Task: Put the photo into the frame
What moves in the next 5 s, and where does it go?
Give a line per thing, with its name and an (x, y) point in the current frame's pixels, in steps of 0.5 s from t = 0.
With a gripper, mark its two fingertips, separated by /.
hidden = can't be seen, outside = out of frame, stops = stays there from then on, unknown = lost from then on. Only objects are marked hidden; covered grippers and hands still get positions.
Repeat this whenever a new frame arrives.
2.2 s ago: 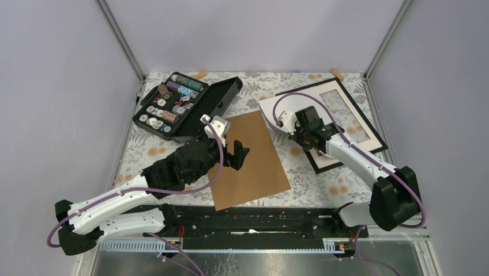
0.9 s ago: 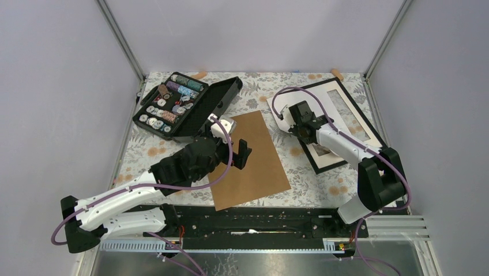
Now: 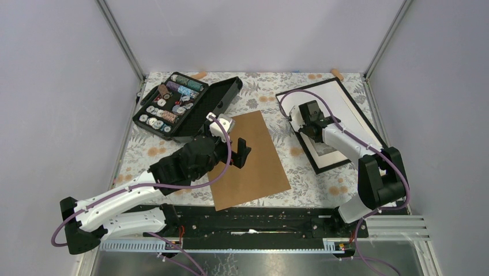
robot's left gripper: (229, 136)/(250, 147) (229, 136)/(250, 147) (229, 136)/(250, 148) (230, 137)/(251, 147) (231, 137)/(252, 148) (271, 158)/(289, 163) (296, 165)/(306, 160) (304, 154)/(311, 150) (310, 147)/(315, 144) (311, 144)/(312, 143) (313, 140)/(313, 140)
robot's right gripper: (323, 133)/(323, 133) (327, 134)/(327, 134) (314, 139)/(326, 129) (306, 132)/(328, 131) (307, 150)/(319, 166) (322, 134)/(339, 147) (334, 131)/(354, 144) (332, 138)/(353, 150) (332, 140)/(352, 152) (336, 143)/(348, 160) (328, 148)/(333, 166)

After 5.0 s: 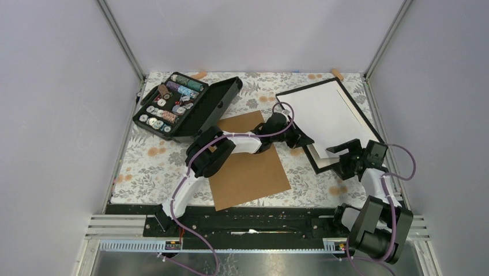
robot's left gripper: (313, 140)/(313, 140) (312, 138)/(312, 138) (312, 138)/(312, 138) (298, 153)/(305, 145) (268, 123)/(282, 122) (245, 129)/(263, 133) (245, 129)/(263, 134) (245, 130)/(263, 135) (245, 130)/(263, 136) (245, 132)/(264, 138) (231, 169)/(250, 174)
robot's right gripper: (328, 148)/(333, 166) (331, 144)/(333, 160) (334, 142)/(334, 151) (338, 145)/(338, 145) (342, 146)/(342, 146) (342, 145)/(342, 145) (341, 143)/(341, 143) (342, 141)/(343, 144) (348, 137)/(357, 152) (299, 142)/(313, 150) (271, 162)/(284, 166)

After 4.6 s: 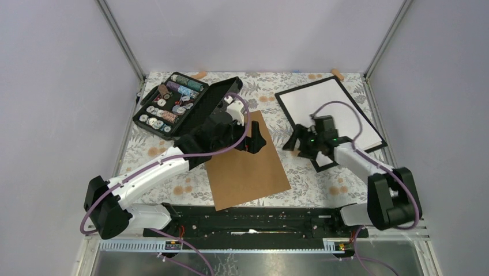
brown backing board: (241, 158) (241, 158) (243, 157) (248, 153) (257, 151) (270, 150) (283, 149) stops
robot's left gripper: (247, 135)/(266, 142) (222, 175)/(243, 178) (205, 189)/(226, 184) (221, 186)/(241, 184) (229, 181)/(248, 182) (237, 176)/(256, 176) (250, 175)/(268, 173) (253, 179)/(269, 177) stops
robot's right gripper: (283, 148)/(297, 154) (270, 161)/(286, 165) (270, 168)/(287, 171) (274, 166)/(293, 168) (282, 170)/(300, 173) (291, 168)/(310, 172) (308, 159)/(326, 168) (313, 161)/(329, 174) (325, 166)/(338, 182) (319, 161)/(329, 174) (321, 162)/(331, 177)

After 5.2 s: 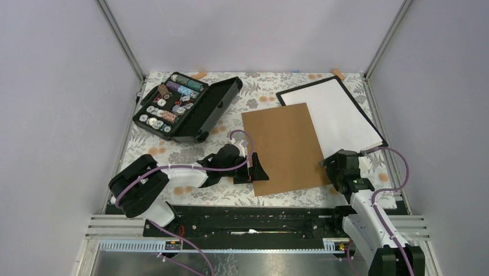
brown backing board: (283, 149) (280, 144) (277, 139) (273, 135) (270, 133) (269, 132) (267, 130) (265, 129) (305, 114) (323, 103) (337, 98)
robot's left gripper: (254, 181)/(269, 178) (254, 181)/(269, 178) (252, 179)/(267, 175) (252, 179)/(267, 175) (251, 181)/(266, 178) (252, 182)/(267, 179) (255, 181)/(270, 178) (258, 179)/(272, 175) (255, 152)/(270, 155) (247, 135)/(265, 145) (243, 145)/(262, 157)
robot's right gripper: (321, 162)/(331, 178) (321, 169)/(332, 186) (316, 156)/(328, 170) (311, 142)/(318, 148) (300, 157)/(305, 160) (302, 149)/(303, 151) (288, 144)/(290, 145) (283, 147)/(284, 148) (314, 130)/(314, 130) (344, 109)/(344, 109) (362, 109)/(362, 109)

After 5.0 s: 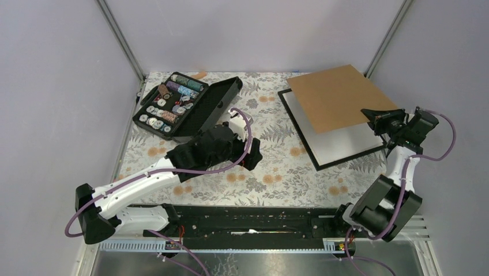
brown backing board: (338, 98) (335, 107) (333, 109) (334, 113) (333, 113) (334, 113) (335, 113) (335, 113) (335, 114) stops
robot's right gripper: (362, 109)/(362, 109) (356, 118)/(356, 118) (355, 121)/(355, 121) (357, 125)/(357, 125) (356, 126)/(356, 126) (357, 125)/(357, 125) (358, 125)/(358, 125) (359, 126)/(359, 126) (358, 128)/(358, 128) (358, 127)/(358, 128) (359, 123)/(360, 139)

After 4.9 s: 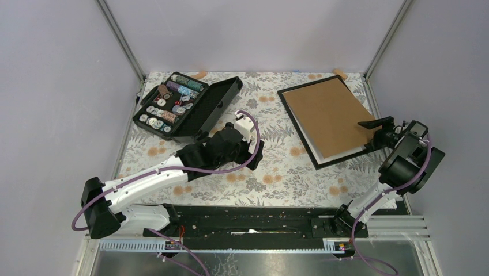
brown backing board: (333, 117) (331, 119) (331, 120) (331, 120) (331, 120) (331, 120) (330, 120) (320, 126) (303, 137) stops
black picture frame: (330, 120) (330, 120) (330, 120) (330, 120) (330, 120) (330, 120) (329, 120) (319, 126) (301, 137) stops
robot's left gripper: (242, 144)/(262, 156) (242, 144)/(262, 156) (243, 144)/(262, 156) (243, 145)/(263, 156) (242, 143)/(261, 154) (243, 140)/(263, 150) (245, 141)/(265, 150) (242, 141)/(263, 149) (240, 162)/(260, 166) (256, 180)/(274, 180) (262, 177)/(279, 175)
robot's right gripper: (359, 123)/(360, 137) (365, 135)/(375, 153) (310, 128)/(326, 136) (300, 144)/(314, 148) (296, 153)/(305, 154) (293, 138)/(305, 139) (297, 138)/(306, 138) (279, 145)/(285, 144) (277, 130)/(295, 134) (339, 138)/(353, 151) (338, 142)/(352, 154)

